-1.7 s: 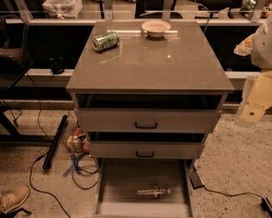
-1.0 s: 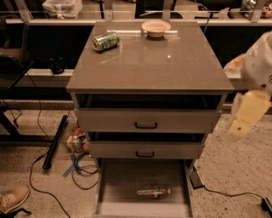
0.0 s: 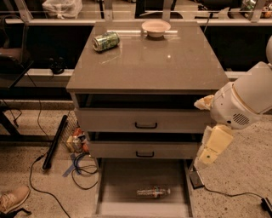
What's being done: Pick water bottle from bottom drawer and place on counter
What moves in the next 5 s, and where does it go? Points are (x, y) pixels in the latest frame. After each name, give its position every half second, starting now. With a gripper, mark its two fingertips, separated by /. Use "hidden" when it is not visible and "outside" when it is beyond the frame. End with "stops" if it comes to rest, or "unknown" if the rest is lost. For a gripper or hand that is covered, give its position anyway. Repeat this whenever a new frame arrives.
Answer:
robot gripper: (199, 165)/(195, 105) (186, 176)/(185, 120) (177, 183)/(177, 131) (171, 187)/(173, 139) (167, 191)/(170, 145) (164, 194)/(168, 152) (164, 195)/(167, 155) (163, 197)/(165, 159) (162, 201)/(163, 165) (160, 203)/(160, 168) (156, 206)/(157, 172)

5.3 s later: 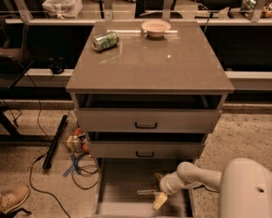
clear plastic water bottle: (153, 192) (153, 192) (153, 192) (153, 196) (155, 195) (157, 192) (163, 189) (165, 188) (173, 184) (182, 178) (186, 177)
robot gripper: (154, 209)/(155, 175) (151, 211)/(152, 177) (148, 212)/(151, 179) (145, 208)/(149, 184) (146, 203)/(150, 185) (150, 199)/(153, 184) (156, 195)/(159, 181) (158, 194)/(160, 180) (165, 191)/(167, 176) (176, 185)/(177, 171) (179, 184)/(181, 169)

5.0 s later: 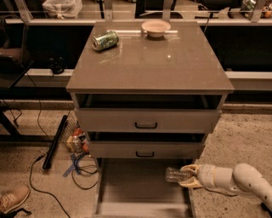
clear plastic water bottle: (186, 177) (195, 167) (204, 156) (212, 147) (219, 138) (226, 130) (232, 124) (244, 113) (252, 96) (252, 91) (251, 74)
robot gripper: (179, 184)/(181, 169) (188, 174)/(189, 159) (197, 164)/(198, 148) (206, 156)/(207, 138) (214, 147)/(215, 129) (222, 140)/(222, 120) (228, 134)/(227, 115) (239, 123)/(240, 103) (247, 106)/(249, 87) (246, 101)/(248, 81) (241, 85)/(246, 64)

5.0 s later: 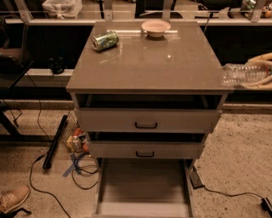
clear plastic water bottle: (251, 74) (241, 57) (227, 50) (208, 52) (202, 53) (192, 57) (186, 60) (183, 62) (180, 64) (179, 63) (176, 67)
robot gripper: (241, 85)/(246, 64) (232, 69)/(237, 46) (217, 60)/(222, 39) (198, 61)/(204, 41) (192, 62)/(198, 42) (182, 64)/(185, 46) (175, 67)/(178, 49) (172, 69)/(175, 51) (169, 71)/(172, 54) (169, 71)/(174, 49) (168, 79)/(178, 43)

